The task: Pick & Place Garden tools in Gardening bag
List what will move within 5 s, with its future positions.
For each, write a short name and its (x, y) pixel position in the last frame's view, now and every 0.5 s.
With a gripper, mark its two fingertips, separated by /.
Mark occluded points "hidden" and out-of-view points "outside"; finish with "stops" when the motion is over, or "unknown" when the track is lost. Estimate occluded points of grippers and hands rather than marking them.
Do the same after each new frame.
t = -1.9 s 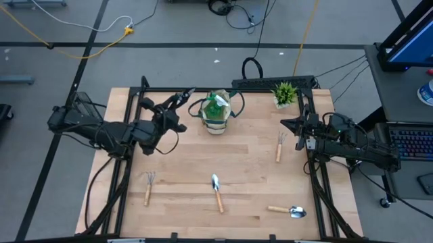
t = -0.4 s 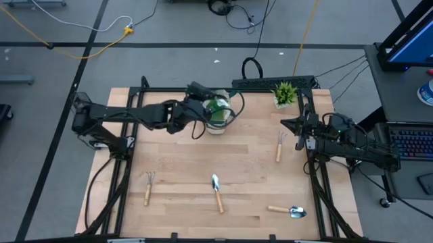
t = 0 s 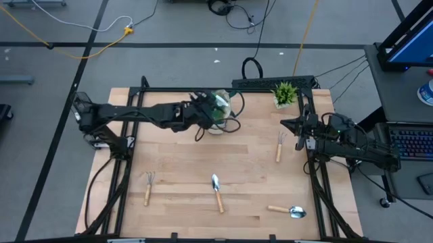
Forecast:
robot's left gripper: (208, 98)/(207, 99) (208, 101)/(206, 102) (208, 104)/(206, 105) (210, 106)/(208, 107) (214, 107)/(211, 108) (215, 106)/(212, 108) (216, 105)/(212, 109) (218, 101)/(214, 104) (213, 92)/(211, 96) (198, 91)/(198, 95) (193, 93)/(195, 98)

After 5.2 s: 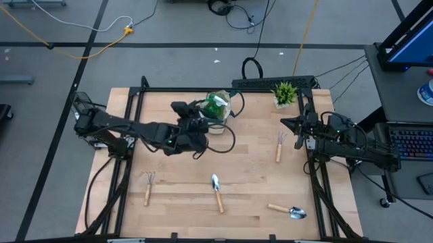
hand rake with wooden handle: (149, 188) (149, 188) (149, 188) (149, 188) hidden hidden (149, 188) (149, 188) hidden hidden (203, 152)
robot's left gripper: (196, 101)/(198, 106) (179, 126)/(183, 132) (158, 150)/(163, 154) (145, 174)/(151, 177) (141, 190)/(147, 191) (141, 194)/(148, 195) (146, 198)/(152, 199) (150, 197)/(153, 197) (165, 185)/(167, 186) (190, 168)/(191, 170) (211, 162)/(211, 165)

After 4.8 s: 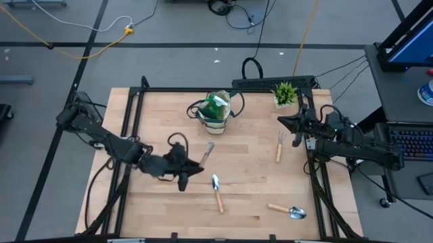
hand rake with wooden handle: (206, 155) (197, 148) (188, 142) (201, 126) (212, 115) (210, 119) (209, 123) (208, 108) (211, 94) (230, 108) (245, 117)
robot's left gripper: (204, 165)/(205, 168) (214, 156)/(213, 159) (201, 151)/(198, 155) (213, 145)/(211, 149) (212, 121)/(214, 125) (209, 110)/(211, 113) (209, 106)/(211, 110) (205, 96)/(208, 100) (213, 103)/(215, 106) (231, 121)/(232, 124) (244, 129)/(245, 131)
robot's right gripper: (277, 118)/(277, 118) (273, 124)/(273, 124) (271, 127)/(271, 126) (268, 126)/(268, 126) (267, 127)/(267, 127) (267, 127)/(267, 127) (267, 127)/(267, 126) (267, 127)/(267, 126) (267, 123)/(267, 123) (259, 124)/(258, 121) (255, 126)/(252, 118)

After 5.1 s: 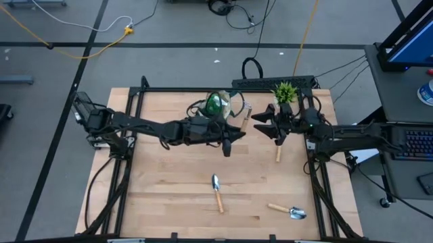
hand rake with wooden handle: (246, 118) (246, 117) (246, 117) (246, 118) (245, 120) (244, 124) (245, 127) (244, 131) (242, 134) (242, 135) (238, 132)
robot's left gripper: (244, 129)/(245, 132) (244, 128)/(245, 131) (244, 129)/(245, 132) (243, 130)/(244, 133) (242, 131)/(244, 134) (234, 130)/(237, 138) (223, 125)/(227, 135) (222, 119)/(226, 129) (222, 122)/(226, 131) (224, 118)/(227, 124) (224, 116)/(227, 119)
robot's right gripper: (254, 124)/(251, 116) (242, 124)/(239, 116) (240, 121)/(238, 115) (240, 119)/(239, 117) (238, 121)/(238, 120) (239, 124)/(239, 123) (243, 127)/(243, 125) (241, 126)/(241, 124) (241, 128)/(241, 125) (239, 136)/(238, 134) (235, 130)/(233, 130)

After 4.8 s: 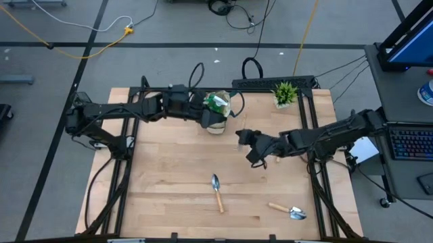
hand rake with wooden handle: (242, 134) (233, 131) (230, 134) (229, 135) (228, 136) (227, 137) (224, 141) (220, 128) (218, 109) (219, 100) (222, 102)
robot's left gripper: (223, 115)/(226, 119) (224, 116)/(226, 119) (226, 120)/(229, 123) (234, 125)/(236, 127) (235, 124)/(236, 125) (236, 124)/(236, 125) (232, 129)/(233, 130) (224, 115)/(225, 116) (219, 92)/(221, 93) (222, 87)/(224, 89) (226, 88)/(228, 90)
robot's right gripper: (238, 132)/(237, 132) (229, 131)/(227, 132) (227, 134)/(225, 135) (226, 135)/(224, 135) (225, 135)/(223, 136) (224, 137)/(221, 137) (224, 137)/(220, 133) (228, 129)/(226, 124) (234, 123)/(234, 117) (239, 122)/(239, 116) (251, 116)/(255, 109)

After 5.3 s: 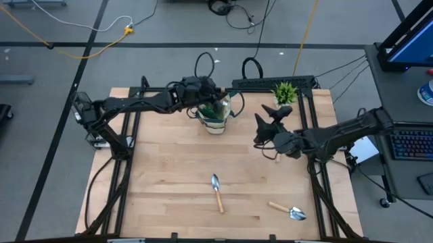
robot's left gripper: (226, 90)/(228, 92) (225, 95)/(227, 97) (223, 101)/(224, 103) (223, 106)/(224, 107) (225, 103)/(226, 105) (225, 108)/(228, 112) (222, 97)/(227, 105) (211, 102)/(215, 111) (204, 103)/(208, 113) (204, 106)/(208, 116) (205, 107)/(209, 117)
robot's right gripper: (256, 113)/(262, 105) (254, 123)/(259, 114) (252, 126)/(257, 116) (252, 125)/(257, 116) (252, 125)/(257, 116) (252, 125)/(257, 116) (252, 125)/(257, 116) (260, 129)/(266, 121) (278, 140)/(286, 136) (285, 144)/(291, 137) (288, 146)/(285, 136)

